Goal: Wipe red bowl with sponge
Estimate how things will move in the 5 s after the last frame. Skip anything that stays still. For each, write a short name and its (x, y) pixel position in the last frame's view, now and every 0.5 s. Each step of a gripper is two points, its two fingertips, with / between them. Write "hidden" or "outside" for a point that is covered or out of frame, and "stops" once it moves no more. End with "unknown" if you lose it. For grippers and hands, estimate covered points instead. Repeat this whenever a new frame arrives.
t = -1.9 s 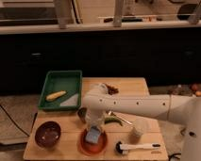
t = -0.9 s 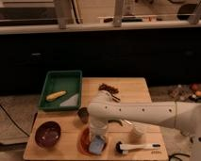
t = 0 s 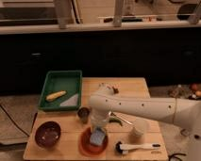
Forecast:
blue sponge: (98, 137) (88, 141) (92, 147) (100, 145) (98, 137) (90, 141) (89, 148) (96, 146) (94, 143) (93, 142) (92, 142)
robot's right gripper: (98, 134)/(96, 134) (86, 138)/(85, 138) (94, 145)/(92, 145) (101, 142)/(99, 142) (99, 133)/(98, 133) (90, 138)/(88, 138) (88, 146)/(87, 146) (98, 144)/(96, 144) (95, 140)/(94, 139) (93, 138)/(91, 138) (93, 138)/(91, 138)

